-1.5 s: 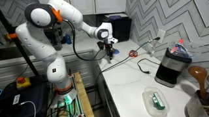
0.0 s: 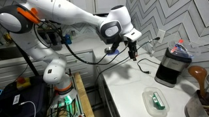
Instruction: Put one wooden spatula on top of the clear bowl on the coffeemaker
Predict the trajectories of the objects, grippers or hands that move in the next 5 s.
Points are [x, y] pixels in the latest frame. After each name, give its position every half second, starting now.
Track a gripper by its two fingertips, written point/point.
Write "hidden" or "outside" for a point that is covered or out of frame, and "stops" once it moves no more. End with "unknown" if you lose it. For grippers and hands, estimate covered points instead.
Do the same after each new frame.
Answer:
gripper: [135, 61]/[136, 52] [150, 60]/[152, 49] [176, 68]/[181, 54] [175, 68]/[180, 53] [178, 78]/[190, 64] [200, 82]/outside [202, 91]/outside outside outside outside outside

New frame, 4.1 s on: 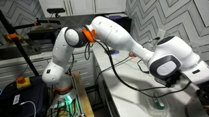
slotted wooden spatula: hidden hidden hidden hidden hidden hidden hidden hidden [199, 20] [194, 28] [188, 36]
gripper: outside outside outside outside outside outside outside [208, 28]/outside [201, 21]/[202, 19] [175, 34]/[176, 32] [179, 38]/[180, 36]

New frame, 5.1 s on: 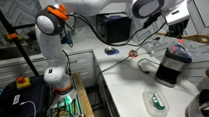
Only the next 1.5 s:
slotted wooden spatula: [187, 37] [188, 40] [188, 42] [189, 44]
gripper: [180, 39]/[181, 38] [187, 39]/[188, 38] [186, 42]/[187, 42] [184, 47]/[186, 45]

